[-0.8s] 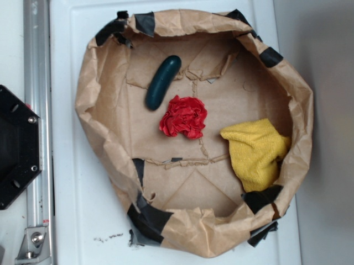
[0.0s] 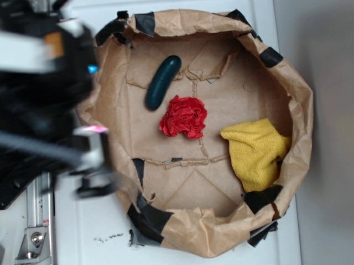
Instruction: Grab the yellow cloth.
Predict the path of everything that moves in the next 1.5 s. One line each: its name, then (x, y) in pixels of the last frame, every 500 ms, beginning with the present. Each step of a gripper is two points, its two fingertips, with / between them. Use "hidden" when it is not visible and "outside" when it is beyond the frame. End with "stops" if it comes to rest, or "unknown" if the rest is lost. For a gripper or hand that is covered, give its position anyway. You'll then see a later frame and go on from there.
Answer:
black robot gripper: (77, 47)/(77, 108) (171, 71)/(171, 127) (235, 96)/(235, 147) (255, 123)/(251, 168)

